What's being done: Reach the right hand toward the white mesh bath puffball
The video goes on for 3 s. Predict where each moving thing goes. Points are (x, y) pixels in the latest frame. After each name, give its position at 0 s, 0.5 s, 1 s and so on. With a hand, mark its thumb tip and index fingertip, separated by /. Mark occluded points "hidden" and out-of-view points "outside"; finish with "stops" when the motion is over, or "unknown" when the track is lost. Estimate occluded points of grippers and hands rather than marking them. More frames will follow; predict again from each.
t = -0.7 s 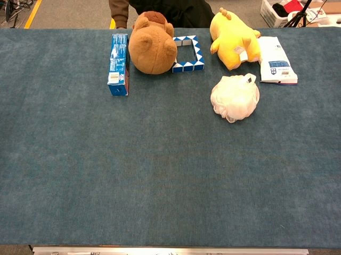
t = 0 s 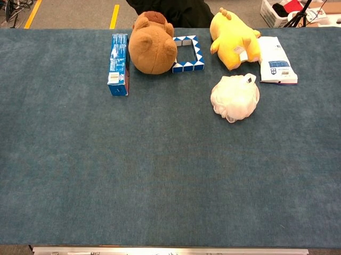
left robot hand: outside outside outside outside (24, 83)/(27, 78) (34, 89)/(38, 84) (39, 91)/(43, 87)
right robot hand: outside outside outside (291, 87)/(292, 81) (240, 97)/(239, 93) (225, 103)/(223, 98) (230, 103)/(229, 98)

